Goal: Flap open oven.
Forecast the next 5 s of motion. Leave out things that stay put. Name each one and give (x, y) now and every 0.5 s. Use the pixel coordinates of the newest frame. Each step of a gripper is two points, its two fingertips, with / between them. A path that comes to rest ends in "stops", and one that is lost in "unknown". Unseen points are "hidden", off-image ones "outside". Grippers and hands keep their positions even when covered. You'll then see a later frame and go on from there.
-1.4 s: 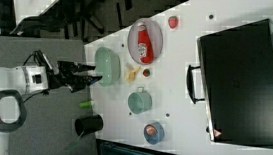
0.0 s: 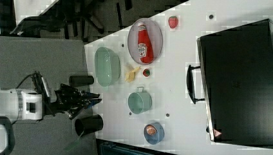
oven door with black handle: (201, 84) (201, 84) (201, 84) (201, 84) (201, 84) (201, 84) (199, 84) (197, 84) (196, 84) (194, 83) (193, 83)
black robot gripper: (100, 95)/(102, 100) (130, 92)/(131, 96) (161, 89)/(160, 92) (182, 89)/(182, 91) (198, 90)/(197, 92) (202, 87)/(201, 88) (199, 85)/(198, 87) (196, 85)/(194, 86) (192, 86)/(191, 87) (188, 88)/(187, 89) (178, 88)/(177, 89)

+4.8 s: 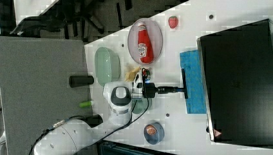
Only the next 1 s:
black robot gripper: (186, 89)/(184, 90) (166, 85)/(165, 86) (147, 81)/(146, 82)

